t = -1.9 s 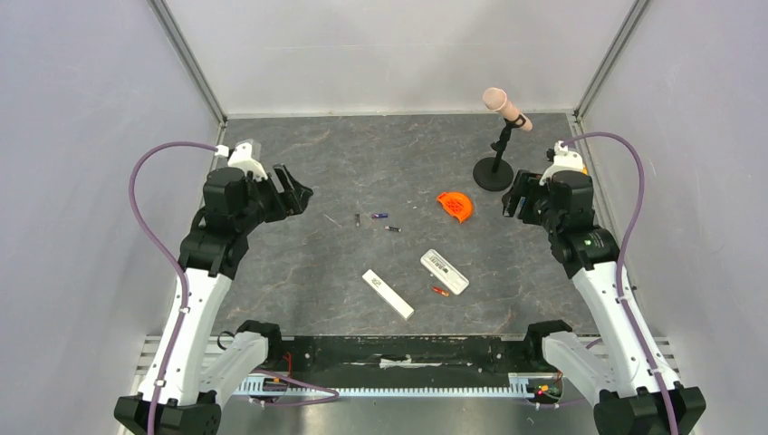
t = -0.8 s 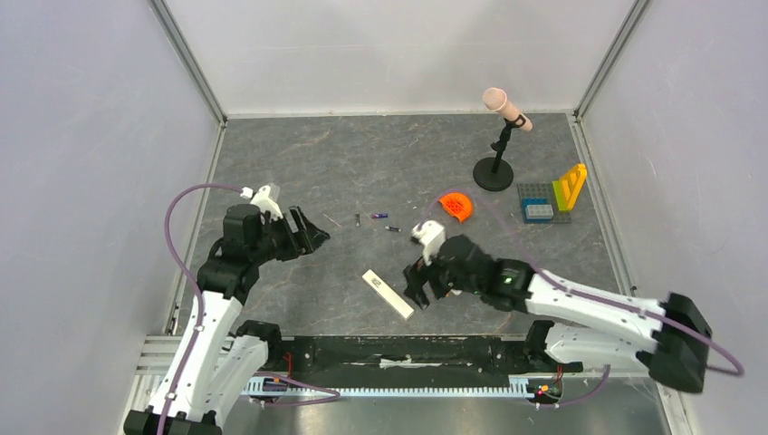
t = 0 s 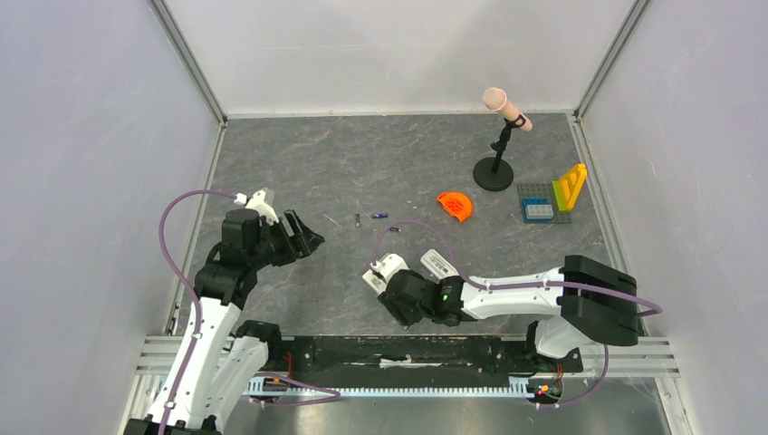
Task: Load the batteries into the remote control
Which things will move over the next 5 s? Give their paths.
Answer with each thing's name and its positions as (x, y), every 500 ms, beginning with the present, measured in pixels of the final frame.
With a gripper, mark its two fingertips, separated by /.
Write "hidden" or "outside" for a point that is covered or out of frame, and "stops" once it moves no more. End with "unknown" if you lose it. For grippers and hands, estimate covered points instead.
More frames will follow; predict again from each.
slim white remote control: (388, 293) (380, 281) (364, 252) (352, 229) (350, 237) (349, 244) (346, 244) (339, 242) (332, 240) (330, 246) (332, 254)
white battery cover: (388, 293) (380, 281) (364, 252) (352, 229) (350, 237) (349, 244) (346, 244) (339, 242) (332, 240) (330, 245) (332, 253)
robot's left gripper: (300, 246)/(321, 238) (302, 246)/(323, 239) (327, 225)/(337, 222) (343, 214)/(343, 218) (345, 224)/(344, 231) (347, 230)/(345, 234) (342, 228)/(341, 234) (328, 221)/(328, 230) (319, 220)/(319, 231) (318, 232)/(318, 245) (322, 242)/(323, 255)
robot's right gripper: (397, 314)/(411, 299) (394, 305)/(401, 298) (372, 269)/(378, 265) (362, 256)/(365, 253) (363, 265)/(364, 261) (364, 269)/(365, 264) (364, 269)/(369, 255) (367, 253)/(367, 245) (362, 242)/(355, 242) (353, 246)/(345, 252) (348, 252)/(341, 258)

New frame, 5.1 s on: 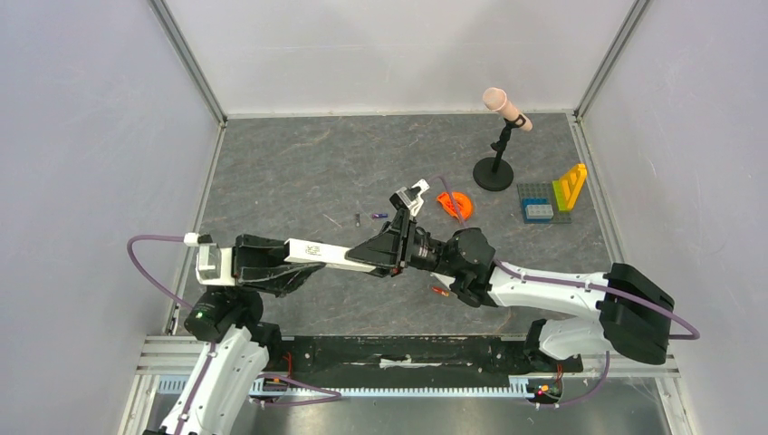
slim white remote control: (332, 256) (329, 260) (326, 251) (326, 250) (326, 255) (326, 257) (328, 257) (326, 253) (328, 244) stops
white battery cover: (332, 255) (329, 258) (326, 250) (329, 249) (330, 252) (331, 255) (335, 254) (334, 237) (345, 212) (381, 263) (376, 277)
robot's left gripper: (321, 243)/(322, 257) (316, 247)/(318, 261) (313, 238)/(315, 252) (314, 235)/(317, 247) (316, 240)/(318, 253) (318, 244)/(320, 257) (319, 244)/(321, 257) (317, 238)/(319, 250) (319, 231)/(322, 240) (317, 229)/(320, 236) (318, 228)/(322, 234)
robot's right gripper: (346, 254)/(340, 260) (347, 256)/(342, 259) (348, 254)/(344, 260) (353, 260)/(355, 265) (358, 261)/(359, 266) (359, 261)/(359, 264) (362, 262)/(362, 263) (367, 249)/(367, 249) (378, 223)/(378, 223) (400, 264)/(400, 264) (393, 278)/(416, 286)

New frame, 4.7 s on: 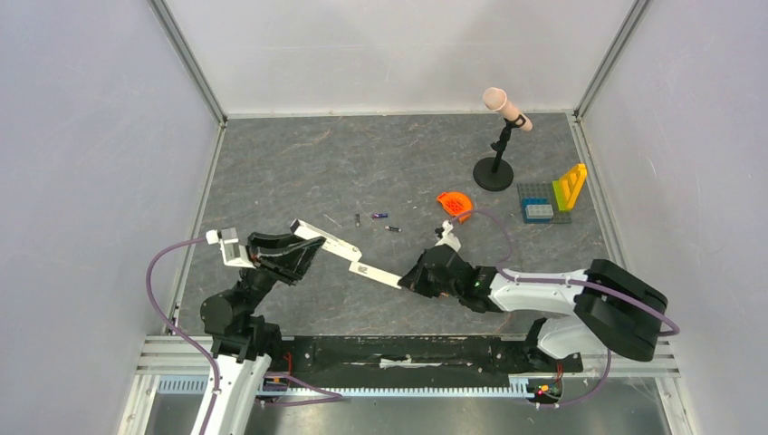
slim white remote control: (326, 240) (330, 243) (342, 259) (339, 255) (336, 251) stops
robot's left gripper: (318, 228)/(321, 234) (322, 230)/(326, 236) (339, 243)/(340, 251) (339, 253)/(338, 262) (337, 237)/(339, 254) (322, 227)/(331, 229) (324, 233)/(333, 231) (330, 235)/(332, 234) (328, 236)/(331, 235) (334, 237)/(336, 237) (336, 238)/(338, 240)
robot's right gripper: (401, 282)/(402, 282) (387, 275)/(410, 272) (365, 287)/(372, 252) (347, 288)/(349, 271) (345, 275)/(348, 265) (345, 265)/(352, 257) (336, 256)/(344, 248) (338, 260)/(346, 252) (356, 265)/(377, 249) (422, 273)/(440, 264) (436, 292)/(444, 285)

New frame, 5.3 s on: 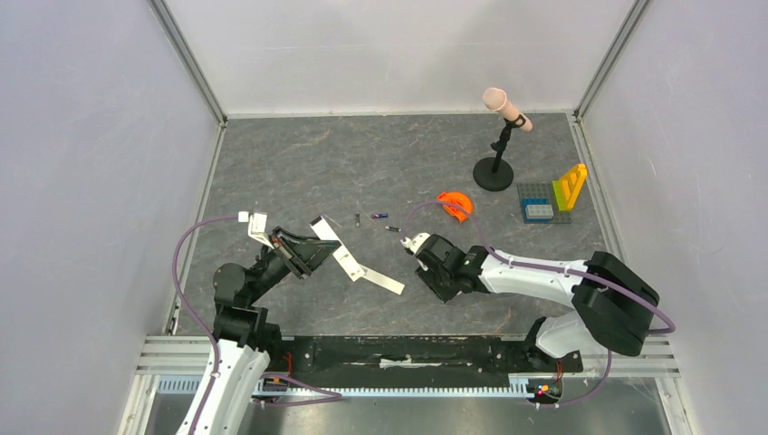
red-orange battery: hidden hidden (394, 263) (360, 260) (347, 251) stops
robot's left gripper: (336, 238)/(338, 240) (336, 239)/(338, 240) (336, 238)/(337, 240) (333, 231)/(334, 232) (335, 228)/(335, 227) stops
robot's right gripper: (438, 294)/(444, 288) (434, 292)/(436, 291) (397, 255)/(398, 253) (356, 263)/(357, 261) (344, 254)/(345, 252) (344, 250)/(345, 248) (345, 251)/(346, 249) (346, 252)/(348, 250) (345, 258)/(350, 252) (345, 267)/(360, 250) (353, 250)/(380, 242)

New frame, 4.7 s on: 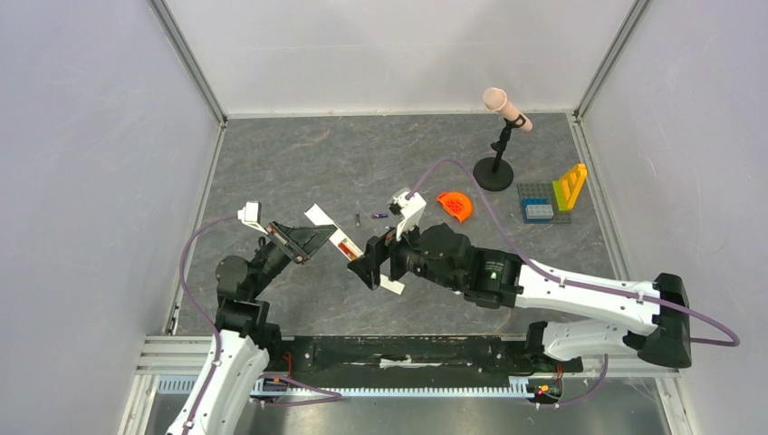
slim white remote control: (335, 236) (332, 233) (332, 233) (334, 234) (335, 235) (336, 236) (338, 237) (337, 238) (335, 244) (328, 250) (324, 254)
red-orange battery: (347, 250) (344, 248) hidden (348, 254) (349, 254) (350, 254) (351, 254) (349, 254) (345, 259) (338, 266) (333, 271)
robot's left gripper: (333, 226)/(334, 225) (333, 224)/(333, 223) (332, 222)/(332, 222) (333, 224)/(333, 224) (333, 225)/(333, 225) (335, 226)/(334, 225) (337, 226)/(335, 224) (336, 228)/(335, 226) (332, 235)/(333, 232) (326, 244)/(329, 242) (320, 245)/(323, 243)
robot's right gripper: (349, 262)/(377, 241) (345, 254)/(369, 255) (335, 249)/(358, 258) (334, 241)/(355, 252) (335, 244)/(351, 253) (337, 245)/(346, 252) (339, 245)/(346, 248) (341, 241)/(359, 248) (377, 234)/(404, 227) (389, 228)/(410, 215) (370, 219)/(387, 204)

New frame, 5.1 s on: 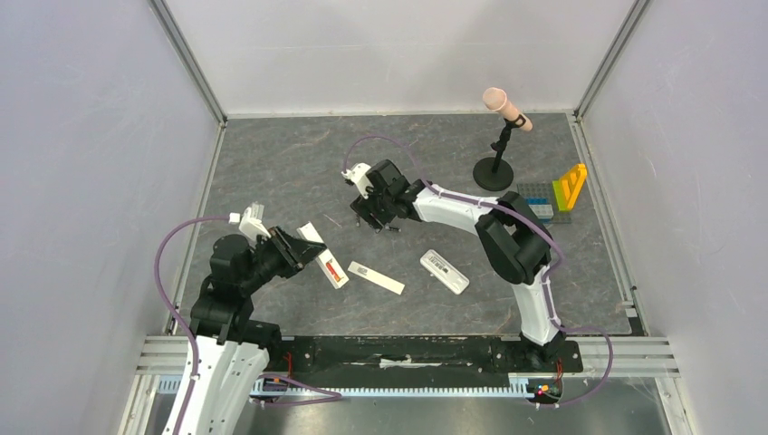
slim white remote control: (323, 255) (325, 252) (326, 250) (326, 251) (337, 249) stops
red-orange battery: (332, 272) (335, 269) (336, 267) (337, 269) (347, 267) (344, 256) (343, 256) (344, 259) stops
blue-purple battery: hidden (379, 216) (379, 216) (376, 221) (377, 272) (359, 260) (349, 255) (349, 255) hidden hidden hidden
robot's left gripper: (320, 247)/(323, 245) (322, 245)/(325, 243) (323, 243)/(326, 241) (324, 243)/(327, 242) (336, 239)/(338, 239) (329, 231)/(329, 230) (327, 233)/(327, 231) (328, 236)/(328, 235) stops
robot's right gripper: (372, 222)/(385, 205) (382, 218)/(387, 209) (384, 218)/(384, 218) (381, 222)/(381, 222) (384, 273)/(384, 273) (367, 261)/(367, 260) (356, 264)/(356, 263) (360, 257)/(361, 256) (359, 261)/(360, 260) stops

